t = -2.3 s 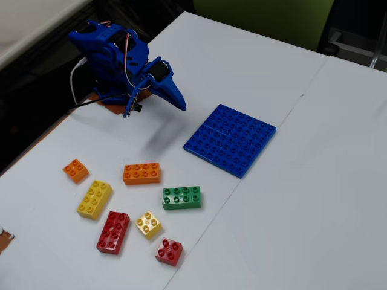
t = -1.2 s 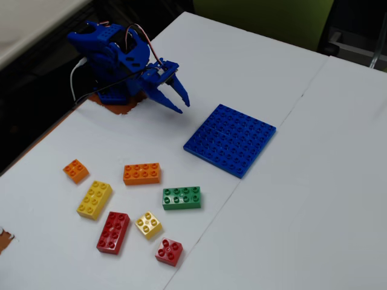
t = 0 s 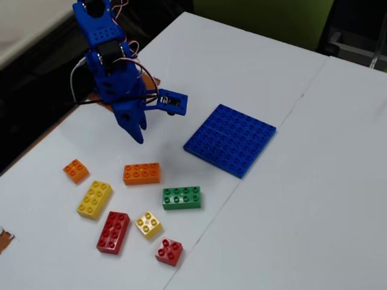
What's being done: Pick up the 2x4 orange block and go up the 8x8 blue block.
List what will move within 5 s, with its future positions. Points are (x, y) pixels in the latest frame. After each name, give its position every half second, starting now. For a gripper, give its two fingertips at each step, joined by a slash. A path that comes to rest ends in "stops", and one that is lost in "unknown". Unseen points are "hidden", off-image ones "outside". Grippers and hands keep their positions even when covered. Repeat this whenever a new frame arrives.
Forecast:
orange 2x4 block: (141, 173) (141, 174) (141, 175) (141, 175) (144, 163) (147, 125) (176, 95) (223, 78) (228, 96) (227, 105) (223, 108)
gripper: (137, 140)/(155, 140) (132, 166)/(154, 166) (134, 183)/(156, 183) (136, 184)/(155, 183) (139, 180)/(153, 181) (129, 134)/(141, 140) (168, 85)/(178, 88) (216, 87)/(227, 89) (221, 105)/(232, 109) (220, 113)/(232, 118) (215, 115)/(227, 121)

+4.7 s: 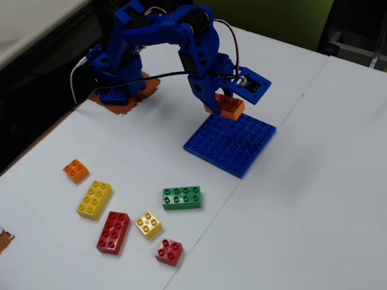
gripper: (218, 114)/(230, 119) (214, 116)/(226, 122) (217, 119)/(229, 125) (215, 117)/(227, 123) (214, 118)/(226, 124) stops

